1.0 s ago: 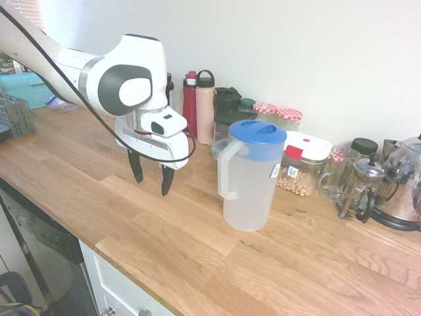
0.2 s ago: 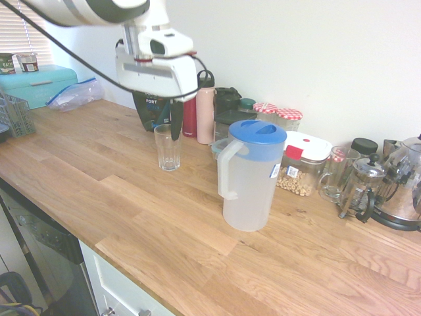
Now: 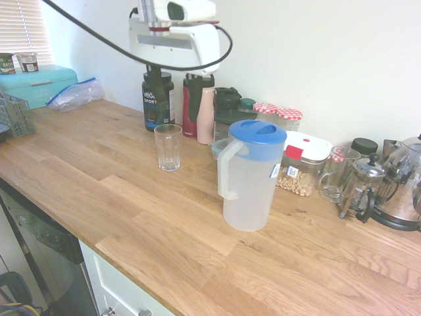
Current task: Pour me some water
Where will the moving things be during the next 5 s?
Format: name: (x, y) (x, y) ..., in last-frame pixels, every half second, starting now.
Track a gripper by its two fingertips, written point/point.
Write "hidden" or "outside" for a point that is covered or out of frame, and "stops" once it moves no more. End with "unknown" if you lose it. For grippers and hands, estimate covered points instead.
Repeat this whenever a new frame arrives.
translucent pitcher with blue lid: (252, 175) (252, 175) (252, 175) (252, 175) (252, 175) (243, 163) (233, 149) (222, 136) (204, 133) (186, 131) (186, 140)
gripper: (190, 120)/(164, 111) (231, 134)/(200, 121) (246, 161)/(214, 148) (247, 170)/(220, 159) (242, 169)/(227, 163) (236, 167)/(233, 165) (241, 148)/(238, 147) (219, 125)/(215, 125) (209, 113)/(206, 114) (190, 102)/(187, 103) (189, 111)/(186, 113)

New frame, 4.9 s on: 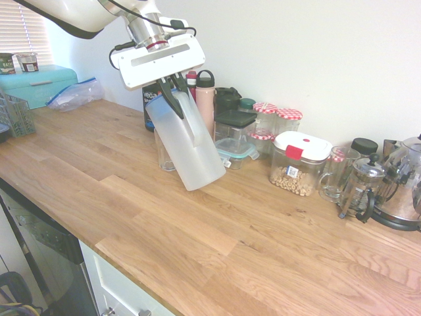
translucent pitcher with blue lid: (185, 140) (190, 144) (194, 141) (196, 139) (195, 144) (195, 141) (195, 123) (225, 127) (248, 142) (249, 157) (251, 172)
gripper: (188, 111)/(185, 112) (191, 115)/(189, 116) (196, 105)/(194, 106) (193, 104)/(190, 106) (192, 109)/(189, 110) (192, 107)/(190, 108) (194, 86)/(191, 87) (226, 108)/(222, 109) (243, 133)/(240, 132) (247, 156)/(244, 155) (239, 168)/(236, 167)

